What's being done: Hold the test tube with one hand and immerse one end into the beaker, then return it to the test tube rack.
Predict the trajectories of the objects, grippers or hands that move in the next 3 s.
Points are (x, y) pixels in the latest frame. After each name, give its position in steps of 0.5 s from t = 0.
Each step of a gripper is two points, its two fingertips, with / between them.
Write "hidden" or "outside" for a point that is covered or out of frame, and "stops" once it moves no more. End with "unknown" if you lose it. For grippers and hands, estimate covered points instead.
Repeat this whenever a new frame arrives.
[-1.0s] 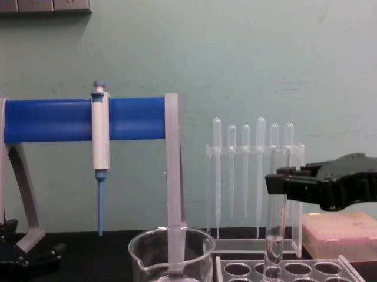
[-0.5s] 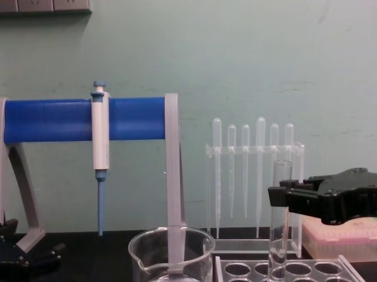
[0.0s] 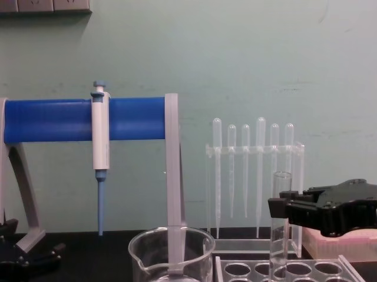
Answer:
glass test tube: (280, 241) (280, 248) (281, 255) stops
robot's right gripper: (276, 209)/(284, 203) (274, 211)/(282, 205) (263, 210)/(285, 193) (274, 142)/(315, 125) (332, 138)/outside (342, 168)/outside (341, 173)/outside

